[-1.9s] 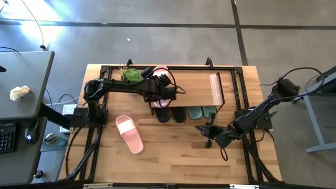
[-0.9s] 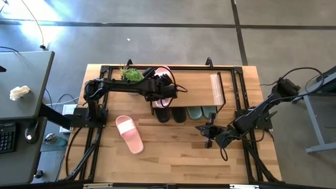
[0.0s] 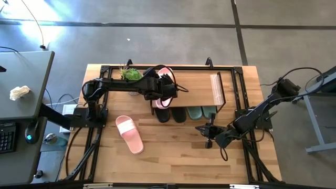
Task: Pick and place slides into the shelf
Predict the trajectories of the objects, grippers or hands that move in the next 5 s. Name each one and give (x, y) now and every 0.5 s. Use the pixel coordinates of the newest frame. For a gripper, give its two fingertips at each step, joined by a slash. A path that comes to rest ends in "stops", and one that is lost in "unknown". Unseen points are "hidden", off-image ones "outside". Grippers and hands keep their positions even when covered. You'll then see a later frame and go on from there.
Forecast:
robot's left gripper: (158, 77)/(161, 81) (157, 77)/(161, 83) (151, 93)/(155, 99) (137, 111)/(140, 118) (127, 123)/(130, 129) (127, 130)/(131, 135) (126, 130)/(130, 134) (122, 128)/(127, 133) (123, 127)/(127, 132) (121, 123)/(125, 127) (121, 122)/(124, 125)

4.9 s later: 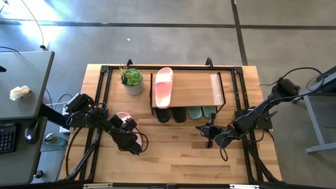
pink slide sandal: (129, 131) (128, 130) (137, 142) (147, 134) (166, 104) (182, 85) (192, 79) (188, 84) (183, 85) (182, 85) (180, 85)
robot's left gripper: (121, 122)/(125, 126) (123, 123)/(123, 123) (133, 128)/(133, 129) (145, 133)/(145, 133) (157, 86)/(157, 86) (183, 66)/(183, 66) (191, 71)/(191, 71) (186, 75)/(186, 75) (181, 75)/(181, 75) (179, 76)/(179, 76) (180, 78)/(180, 78)
robot's right gripper: (196, 127)/(196, 127) (196, 127)/(196, 127) (196, 127)/(196, 127) (196, 127)/(196, 127) (196, 126)/(196, 126) (197, 127)/(197, 127) (202, 126)/(202, 126) stops

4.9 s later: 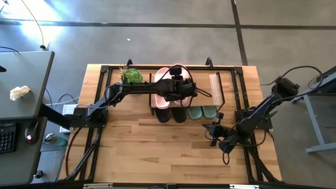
robot's left gripper: (179, 77)/(179, 77) (177, 77)/(177, 77) (176, 79)/(176, 79) (176, 78)/(176, 80) (176, 77)/(177, 82) (170, 78)/(172, 84) (163, 103)/(164, 110) (151, 121)/(152, 124) (152, 123)/(153, 124) (156, 120)/(157, 121) (152, 115)/(152, 115)
robot's right gripper: (202, 125)/(202, 125) (202, 125)/(202, 125) (202, 125)/(202, 125) (202, 125)/(202, 125) (202, 125)/(202, 125) (203, 124)/(203, 124) (202, 126)/(202, 126) (195, 138)/(195, 138) (185, 131)/(185, 131) (184, 123)/(184, 123) (187, 121)/(187, 121)

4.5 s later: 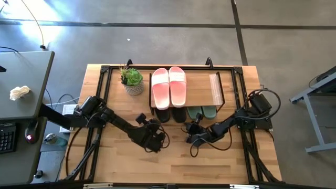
potted succulent plant: (132, 81) (132, 81) (132, 81) (132, 81) (132, 81) (132, 81) (132, 81) (133, 81) (135, 80) (137, 78) (138, 77)
robot's left gripper: (156, 120)/(157, 121) (152, 115)/(152, 115) (140, 110)/(140, 110) (139, 113)/(139, 113) (132, 108)/(132, 108) (137, 106)/(137, 106) (144, 100)/(144, 100) (144, 99)/(144, 99) (145, 99)/(145, 99) (149, 100)/(149, 100) (151, 98)/(151, 98)

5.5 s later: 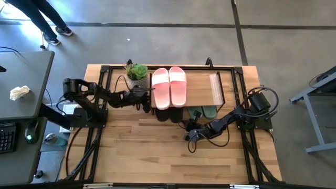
robot's right gripper: (182, 121)/(182, 121) (183, 119)/(183, 119) (185, 119)/(185, 119) (181, 125)/(181, 125) (180, 122)/(180, 122) (179, 121)/(179, 121) (192, 123)/(192, 123) (208, 122)/(208, 122) (208, 117)/(208, 117) (204, 120)/(204, 120) (204, 121)/(204, 121)

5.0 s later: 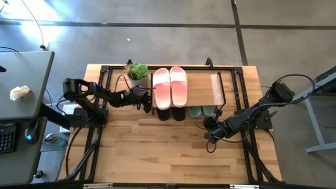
robot's left gripper: (153, 98)/(153, 98) (151, 96)/(151, 96) (144, 94)/(144, 94) (145, 103)/(145, 103) (138, 112)/(138, 112) (131, 100)/(131, 100) (122, 97)/(122, 97) (122, 100)/(122, 100) (124, 102)/(124, 102) (129, 104)/(129, 104) (131, 105)/(131, 105)
robot's right gripper: (204, 121)/(204, 121) (204, 121)/(204, 121) (204, 121)/(204, 121) (207, 132)/(207, 132) (206, 138)/(206, 138) (231, 106)/(231, 106) (236, 102)/(236, 102) (228, 110)/(228, 110) (226, 113)/(226, 113) (224, 114)/(224, 114) (221, 116)/(221, 116)

